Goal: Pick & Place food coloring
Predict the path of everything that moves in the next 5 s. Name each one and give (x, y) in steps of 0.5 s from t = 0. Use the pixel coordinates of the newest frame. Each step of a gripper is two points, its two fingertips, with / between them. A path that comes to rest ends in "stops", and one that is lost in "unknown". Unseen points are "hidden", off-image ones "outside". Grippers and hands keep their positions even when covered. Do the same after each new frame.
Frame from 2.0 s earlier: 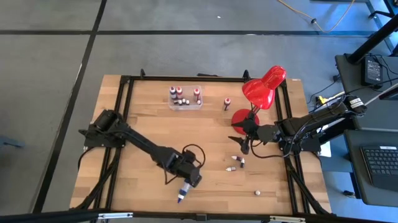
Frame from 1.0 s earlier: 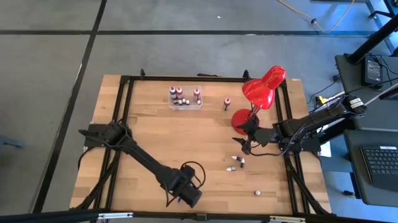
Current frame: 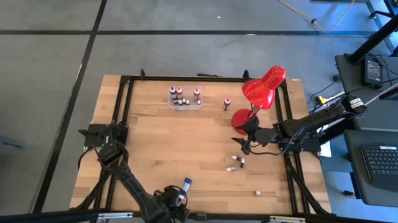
large blue food coloring bottle: (184, 190) (184, 190) (184, 190) (185, 190) (184, 189) (184, 188) hidden (176, 138) (178, 140) stops
robot's left gripper: (175, 196)/(185, 202) (180, 188)/(188, 196) (181, 189)/(188, 198) (181, 188)/(189, 198) (182, 189)/(186, 194) (174, 184)/(178, 188) (166, 155)/(169, 160) (172, 138)/(176, 141) (173, 142)/(177, 145) stops

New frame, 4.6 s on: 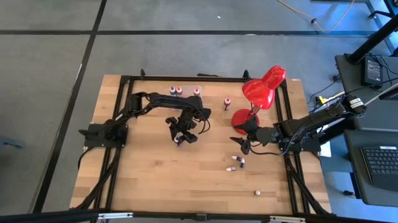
robot's left gripper: (173, 141)/(178, 145) (171, 139)/(178, 146) (178, 133)/(185, 139) (182, 102)/(189, 109) (173, 112)/(178, 124) (178, 132)/(179, 144) (178, 133)/(180, 144) (177, 133)/(180, 143) (177, 133)/(179, 143) (177, 133)/(179, 142) (179, 135)/(180, 140)

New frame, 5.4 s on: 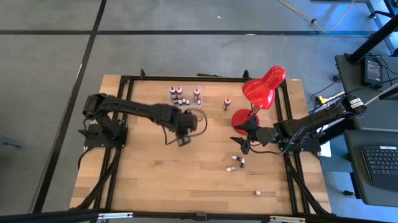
robot's left gripper: (182, 126)/(184, 131) (182, 92)/(186, 96) (185, 89)/(188, 93) (184, 87)/(187, 92) (184, 88)/(186, 93) (184, 88)/(186, 94) (183, 86)/(186, 93) (197, 82)/(200, 89) (215, 129)/(214, 137) (226, 147)/(223, 157) (229, 153)/(226, 163)
robot's right gripper: (230, 137)/(234, 128) (230, 137)/(234, 127) (230, 136)/(234, 127) (230, 136)/(234, 127) (230, 136)/(234, 127) (230, 136)/(234, 127) (230, 136)/(234, 127) (230, 143)/(232, 133) (235, 160)/(234, 149) (238, 160)/(238, 149) (236, 164)/(237, 154)

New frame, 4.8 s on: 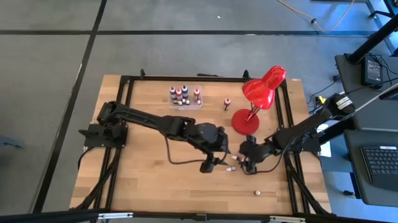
small purple food coloring bottle: (237, 159) (237, 159) (235, 156) (209, 138) (189, 132) (186, 136) stops
robot's left gripper: (230, 155)/(227, 165) (218, 148)/(215, 158) (188, 135)/(187, 144) (177, 132)/(175, 141) (169, 137)/(165, 145) (168, 138)/(165, 146) (168, 137)/(165, 146) (171, 130)/(169, 140) (177, 129)/(177, 139) (184, 130)/(184, 138) (185, 131)/(185, 139)
robot's right gripper: (238, 163)/(238, 152) (236, 163)/(237, 155) (234, 158)/(234, 155) (208, 140)/(209, 137) (187, 133)/(188, 130) (186, 136)/(187, 133) (185, 138)/(187, 134) (186, 139)/(188, 133) (199, 147)/(201, 141) (213, 145)/(216, 140) (213, 144)/(216, 139)

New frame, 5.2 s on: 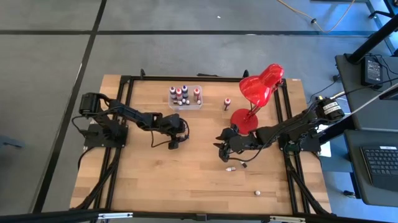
small purple food coloring bottle: (185, 136) (185, 136) hidden hidden hidden hidden hidden hidden hidden (176, 107) (176, 107)
robot's left gripper: (185, 132)/(185, 140) (187, 131)/(187, 139) (186, 135)/(186, 140) (186, 132)/(186, 135) (176, 102)/(177, 105) (177, 102)/(178, 104) (176, 102)/(177, 105) (177, 97)/(179, 102) (187, 102)/(189, 108) (200, 136)/(200, 143) (205, 159)/(205, 165)
robot's right gripper: (213, 144)/(216, 139) (213, 144)/(216, 139) (213, 144)/(216, 139) (213, 144)/(216, 139) (213, 144)/(216, 139) (213, 142)/(216, 137) (213, 142)/(216, 137) (215, 149)/(217, 144) (233, 156)/(236, 151) (243, 162)/(246, 158) (239, 163)/(244, 157)

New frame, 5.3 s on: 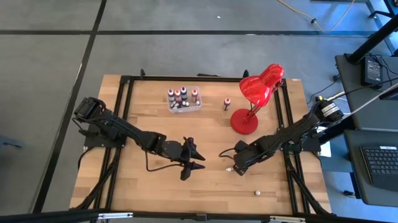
robot's left gripper: (205, 160)/(205, 167) (206, 158)/(206, 165) (202, 153)/(202, 160) (175, 137)/(175, 144) (168, 133)/(167, 141) (166, 131)/(166, 138) (166, 131)/(166, 138) (167, 130)/(168, 137) (172, 135)/(171, 142) (178, 133)/(178, 139) (188, 132)/(188, 138)
robot's right gripper: (238, 166)/(245, 159) (242, 168)/(246, 163) (240, 165)/(242, 163) (209, 147)/(210, 145) (189, 136)/(190, 134) (189, 138)/(190, 136) (188, 139)/(189, 137) (188, 140)/(190, 136) (195, 139)/(197, 134) (210, 145)/(212, 140) (216, 147)/(219, 143)

